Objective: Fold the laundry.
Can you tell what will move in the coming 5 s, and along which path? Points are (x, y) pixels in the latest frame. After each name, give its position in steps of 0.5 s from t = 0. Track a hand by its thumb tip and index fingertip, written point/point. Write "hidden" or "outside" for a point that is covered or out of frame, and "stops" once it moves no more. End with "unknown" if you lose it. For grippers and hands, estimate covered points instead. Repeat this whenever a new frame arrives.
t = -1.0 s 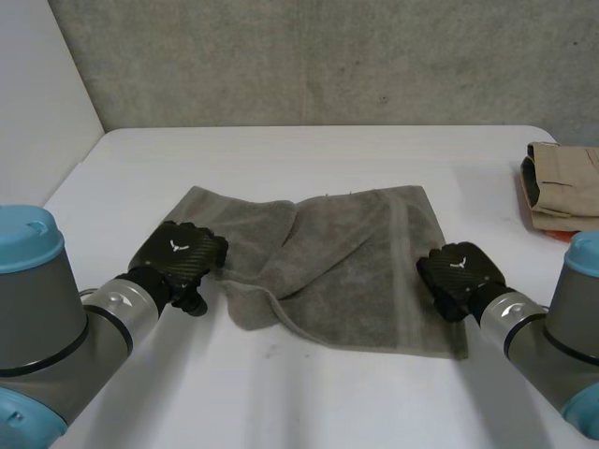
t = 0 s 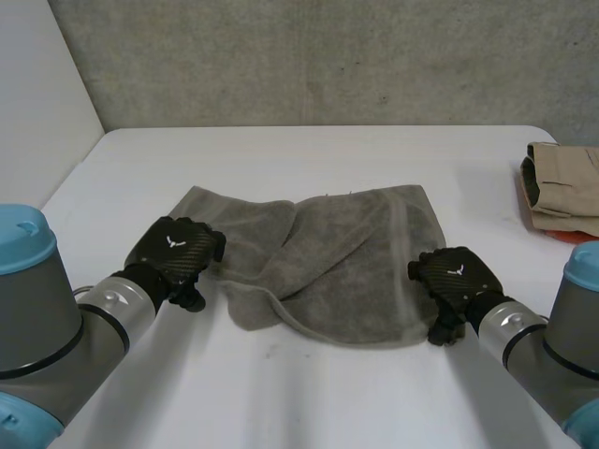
gray towel: (316, 264) (323, 260) (333, 258) (345, 257) (335, 260) (321, 265) (323, 263) (320, 269) (315, 181) (312, 121) (310, 256)
left black-gloved robot hand: (198, 305)/(220, 257) (191, 312)/(211, 266) (202, 291)/(219, 247) (224, 241)/(237, 202) (213, 227)/(226, 195) (193, 248)/(215, 208) (186, 258)/(206, 220) (175, 264)/(192, 238) (153, 283)/(182, 251) outside (163, 276)/(181, 231)
right black-gloved robot hand: (436, 339)/(413, 276) (475, 322)/(450, 278) (496, 315)/(470, 280) (495, 315)/(468, 279) (488, 303)/(460, 269) (472, 299)/(444, 265) (468, 300)/(441, 266) (479, 305)/(447, 272) (493, 318)/(451, 285) outside (447, 307)/(420, 269)

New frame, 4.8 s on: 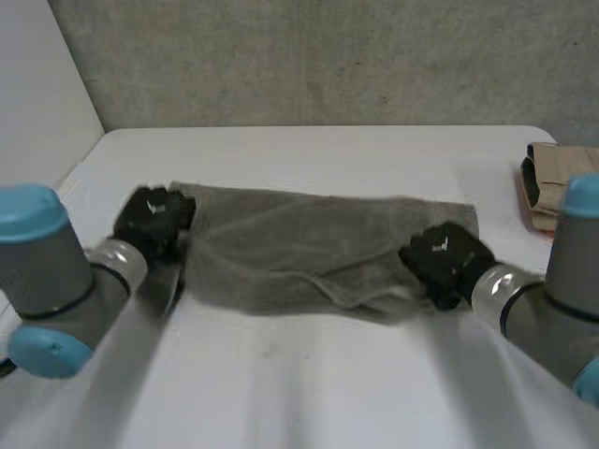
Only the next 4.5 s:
gray towel: (311, 254) (309, 257) (309, 259) (315, 263) (331, 271) (346, 280) (354, 281) (350, 271) (347, 261) (344, 254)
left black-gloved robot hand: (174, 259)/(190, 222) (147, 300)/(167, 244) (138, 320)/(151, 269) (137, 292)/(148, 259) (149, 277)/(164, 241) (162, 261)/(179, 224) (171, 247)/(189, 208) (174, 234)/(191, 195) (178, 222)/(193, 182) (180, 214)/(194, 174)
right black-gloved robot hand: (436, 298)/(406, 262) (463, 319)/(441, 280) (463, 326)/(439, 286) (469, 325)/(445, 282) (482, 313)/(456, 265) (494, 300)/(468, 248) (501, 286)/(477, 233) (498, 269)/(482, 221) (495, 252)/(487, 208) (493, 241)/(490, 201)

